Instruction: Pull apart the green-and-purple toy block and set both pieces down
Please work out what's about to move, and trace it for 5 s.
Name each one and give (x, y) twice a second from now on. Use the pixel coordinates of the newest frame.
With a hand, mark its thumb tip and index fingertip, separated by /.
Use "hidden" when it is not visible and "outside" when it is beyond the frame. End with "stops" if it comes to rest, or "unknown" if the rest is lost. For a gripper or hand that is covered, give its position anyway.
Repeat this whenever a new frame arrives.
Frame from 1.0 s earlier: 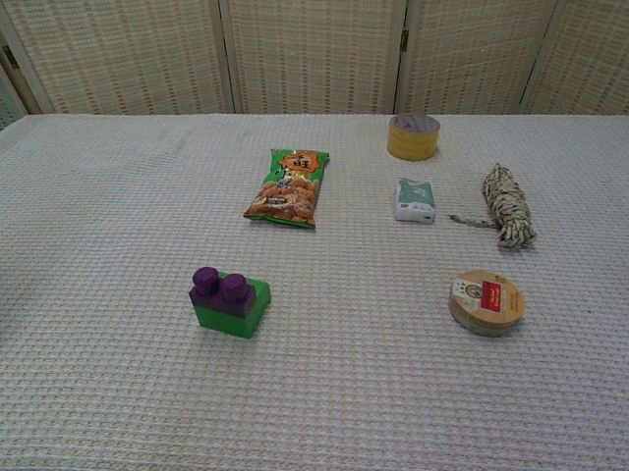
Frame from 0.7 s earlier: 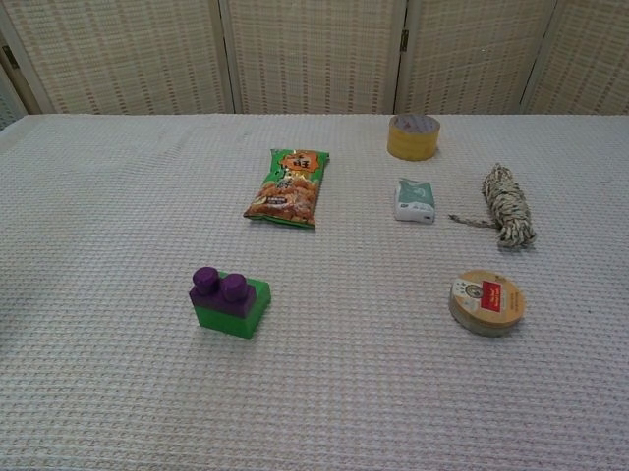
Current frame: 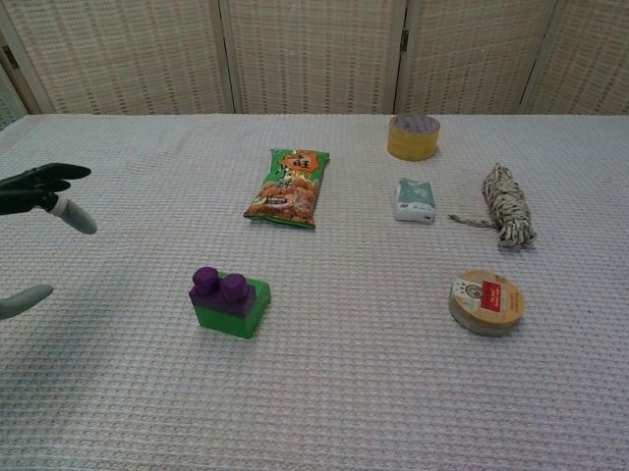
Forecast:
purple toy block: (222, 293) (222, 293) (222, 293) (222, 293) (219, 274) (212, 218) (211, 188) (227, 169) (250, 178) (269, 178) (265, 175)
green toy block: (233, 305) (233, 305) (233, 305) (233, 305) (237, 282) (235, 231) (233, 211) (251, 197) (273, 206) (285, 206) (287, 203)
left robot hand: (52, 288)/(94, 232) (162, 287)/(194, 236) (202, 310)/(231, 260) (217, 314)/(237, 278) (218, 291)/(232, 258) (214, 239)/(225, 199) (215, 209)/(216, 168) (232, 191)/(233, 151) (255, 201)/(255, 159) (274, 200)/(271, 162) (271, 197)/(268, 157)
right robot hand: outside outside outside outside outside (627, 270)/(584, 151) (489, 265)/(449, 160) (395, 246)/(376, 154) (337, 228)/(329, 148) (316, 232)/(312, 154) (311, 234)/(306, 157)

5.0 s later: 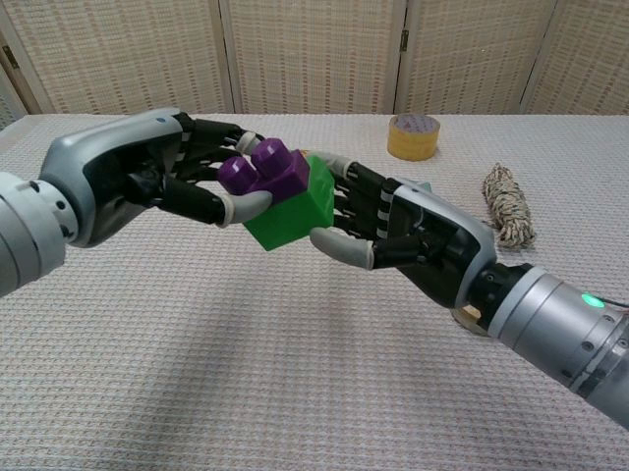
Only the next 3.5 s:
purple toy block: (265, 175) (271, 176) (251, 155) (206, 162) (195, 218) (219, 270) (247, 296) (246, 300)
green toy block: (287, 203) (296, 211) (313, 210) (354, 196) (431, 190) (462, 229) (442, 251) (389, 244)
left robot hand: (271, 197)/(268, 157) (277, 199)/(274, 158) (256, 178)/(254, 136) (210, 183)/(211, 144) (197, 236)/(203, 201) (218, 286)/(233, 254) (223, 278)/(248, 222) (165, 263)/(203, 216)
right robot hand: (311, 234)/(306, 157) (302, 241)/(313, 178) (321, 241)/(327, 178) (363, 228)/(362, 161) (442, 220)/(415, 158) (475, 255)/(445, 200) (473, 271)/(439, 196) (528, 236)/(479, 140)

